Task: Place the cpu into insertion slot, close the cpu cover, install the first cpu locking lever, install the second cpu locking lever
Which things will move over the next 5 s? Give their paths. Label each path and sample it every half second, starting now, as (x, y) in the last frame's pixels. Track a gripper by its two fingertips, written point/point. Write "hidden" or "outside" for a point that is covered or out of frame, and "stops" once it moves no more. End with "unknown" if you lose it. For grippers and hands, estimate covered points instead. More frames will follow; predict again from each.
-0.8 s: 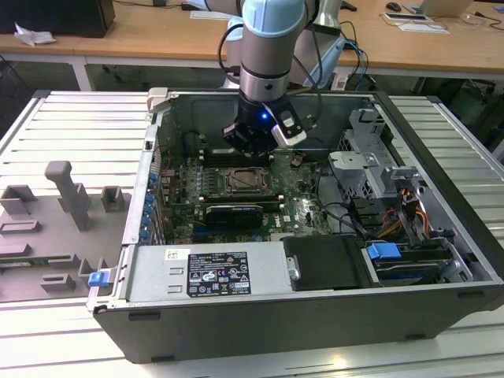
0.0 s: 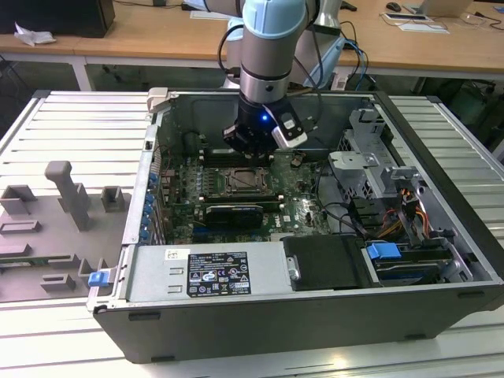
gripper: (255, 174)/(254, 174) (255, 175)/(255, 175) (255, 176)/(255, 177) (255, 176)/(255, 176) (256, 172)/(255, 172) (256, 173)/(255, 173) (256, 177)/(256, 177) (257, 178)/(256, 178) (257, 174)/(257, 174) (258, 181)/(258, 181) (260, 191)/(259, 191)

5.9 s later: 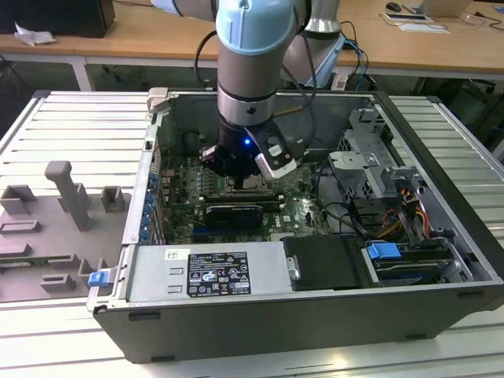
gripper: (241, 199)/(241, 199) (238, 202)/(237, 202) (234, 203)/(234, 203) (231, 205)/(231, 205) (229, 207)/(229, 207) (228, 206)/(227, 206) (227, 206)/(227, 206) (225, 206)/(225, 206) (225, 206)/(224, 206) (225, 204)/(224, 204) (224, 202)/(224, 202)

